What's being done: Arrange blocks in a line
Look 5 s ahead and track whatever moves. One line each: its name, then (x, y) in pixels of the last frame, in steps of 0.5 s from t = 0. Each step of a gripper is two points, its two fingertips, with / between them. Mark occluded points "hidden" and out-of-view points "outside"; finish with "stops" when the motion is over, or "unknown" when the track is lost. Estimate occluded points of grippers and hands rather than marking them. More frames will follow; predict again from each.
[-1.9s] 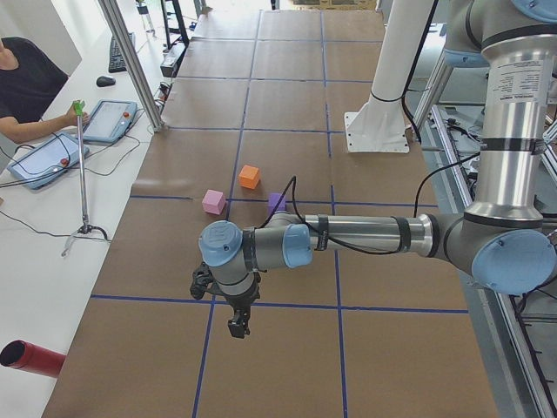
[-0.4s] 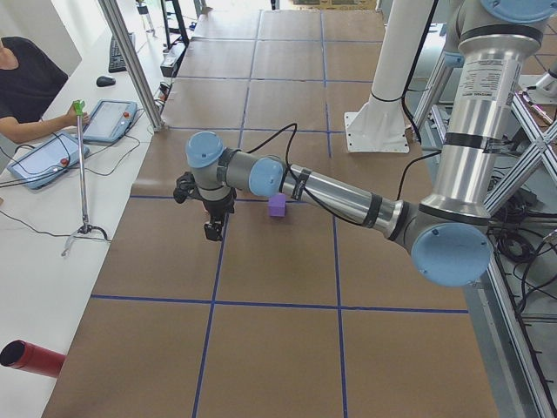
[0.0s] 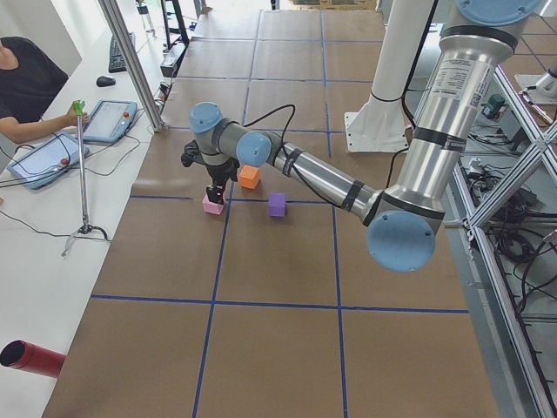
robot's left gripper: (221, 205)/(234, 184) (229, 175)/(241, 157) (236, 173)/(246, 155) (245, 174)/(253, 156) (246, 177)/(252, 160) (246, 180)/(252, 163) (246, 183)/(252, 166) stops

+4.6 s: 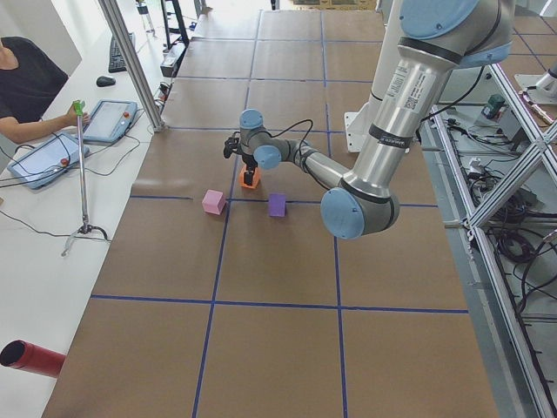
orange block: (249, 177) (247, 169) (244, 162) (242, 155) (243, 167) (244, 178) (243, 188) (243, 198) (244, 200) stops
robot's left gripper: (249, 185)/(255, 169) (247, 185)/(253, 170) (243, 181)/(246, 170) (240, 163)/(244, 152) (239, 170)/(244, 159) (240, 197)/(244, 184) (236, 207)/(238, 194) (242, 206)/(243, 194) (244, 206)/(245, 193) (247, 207)/(248, 195) (245, 210)/(247, 197)

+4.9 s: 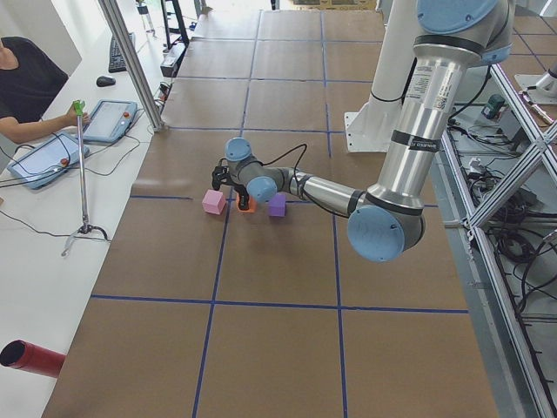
robot's left gripper: (246, 209)/(248, 197) (245, 211)/(247, 198) (245, 213)/(248, 200) (245, 215)/(248, 195) (239, 208)/(242, 188) (222, 207)/(230, 187) (207, 250)/(222, 227) (211, 314)/(227, 286) (222, 327)/(235, 296) (222, 319)/(233, 288) (224, 317)/(235, 285)

